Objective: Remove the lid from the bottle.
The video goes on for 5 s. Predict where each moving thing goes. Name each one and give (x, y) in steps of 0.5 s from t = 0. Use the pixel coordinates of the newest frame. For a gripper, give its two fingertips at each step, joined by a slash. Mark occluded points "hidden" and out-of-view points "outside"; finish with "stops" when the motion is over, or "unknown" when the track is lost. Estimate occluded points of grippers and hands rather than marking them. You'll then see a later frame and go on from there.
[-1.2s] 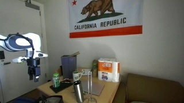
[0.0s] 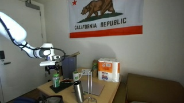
gripper: (58, 73)/(50, 74) (59, 73)/(51, 74) (61, 73)/(54, 74) (60, 73)/(53, 75) (59, 73)/(52, 74) (59, 73)/(52, 74) (59, 73)/(52, 74) (58, 75)/(52, 75) (58, 75)/(53, 75) (59, 73)/(54, 73) (59, 74)/(54, 74)

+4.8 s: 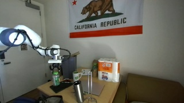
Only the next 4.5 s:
green bottle lid: (56, 73) (59, 74) (60, 74) (59, 72) (62, 71) (64, 80) (63, 87) (63, 92) stops
clear bottle with green label: (56, 80) (60, 80) (59, 80) (58, 80) (59, 80) (59, 80) hidden hidden hidden (59, 80)
gripper: (59, 73)/(54, 73) (62, 74)/(57, 74) (62, 74)/(58, 74) (62, 72)/(57, 72) (65, 71)/(61, 72) (67, 80)/(63, 80) (66, 88)/(61, 88) (66, 92)/(62, 92) (67, 89)/(61, 88) (66, 76)/(59, 76)

